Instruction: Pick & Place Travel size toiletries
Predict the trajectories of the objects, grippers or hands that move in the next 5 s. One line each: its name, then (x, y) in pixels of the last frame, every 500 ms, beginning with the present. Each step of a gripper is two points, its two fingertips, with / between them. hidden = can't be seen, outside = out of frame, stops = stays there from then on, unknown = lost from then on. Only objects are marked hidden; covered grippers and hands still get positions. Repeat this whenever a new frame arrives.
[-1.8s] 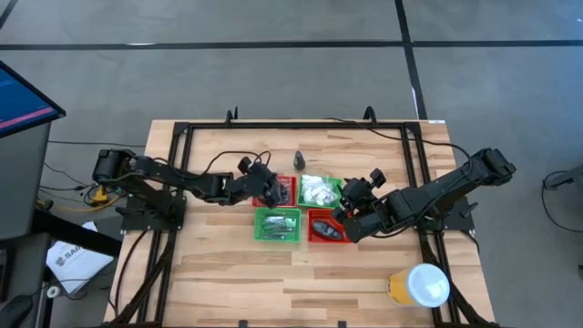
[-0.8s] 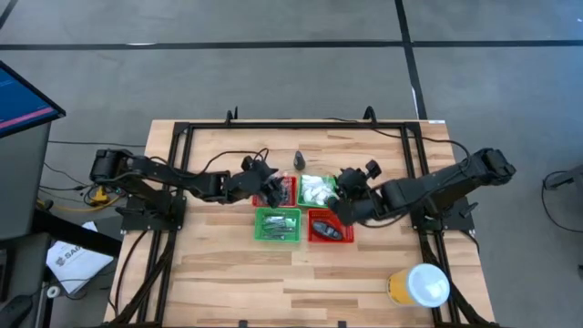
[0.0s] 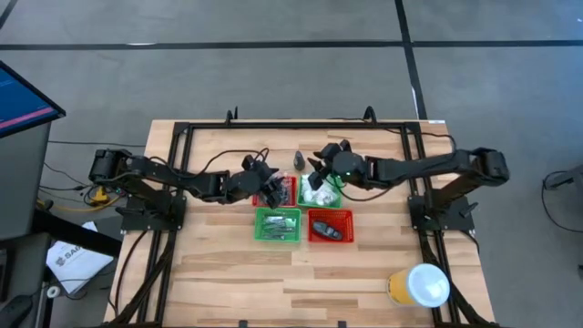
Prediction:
robot's right gripper: (309, 159)/(313, 154) (295, 158)/(300, 153) (286, 160)/(296, 150) (291, 156)/(301, 148) (291, 157)/(302, 149) (291, 163)/(301, 155) (290, 165)/(300, 157) (293, 162)/(298, 158) (292, 163)/(297, 159) (295, 156)/(301, 151) (306, 159)/(311, 153)

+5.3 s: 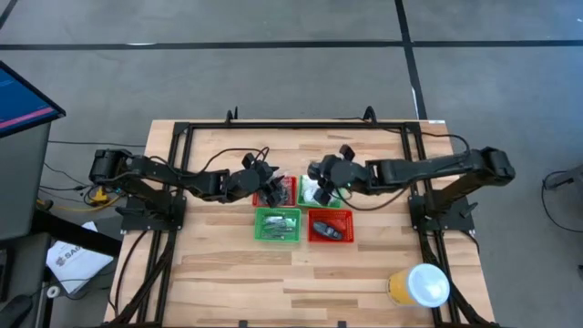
small dark bottle: (314, 171) (327, 200) (342, 220) stops
robot's left gripper: (279, 168)/(284, 175) (279, 169)/(284, 176) (279, 169)/(284, 176) (279, 169)/(284, 176) (279, 169)/(284, 176) (279, 169)/(284, 176) (279, 169)/(284, 176) (279, 169)/(284, 176) (281, 174)/(285, 181) (292, 191)/(293, 201) (282, 192)/(280, 202)
robot's right gripper: (311, 172)/(315, 165) (322, 202)/(326, 194) (337, 222)/(340, 214) (340, 225)/(344, 218) (338, 224)/(342, 218) (335, 222)/(339, 216) (333, 224)/(340, 214) (334, 222)/(340, 212) (334, 215)/(338, 206) (339, 205)/(344, 196) (347, 193)/(351, 186)

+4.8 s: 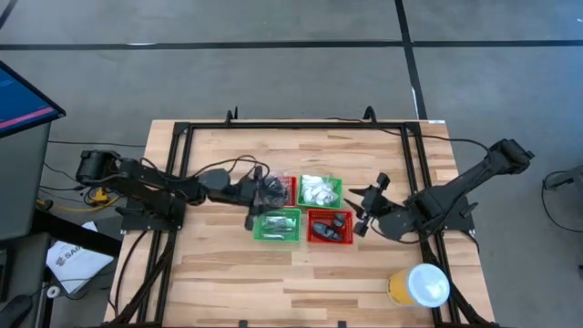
robot's left gripper: (286, 196)/(284, 206) (278, 186)/(276, 195) (253, 177)/(252, 186) (240, 186)/(239, 194) stops
robot's right gripper: (343, 199)/(347, 191) (355, 185)/(358, 179) (371, 177)/(373, 172) (375, 179)/(376, 174) (368, 185)/(370, 179) (363, 190)/(364, 185) stops

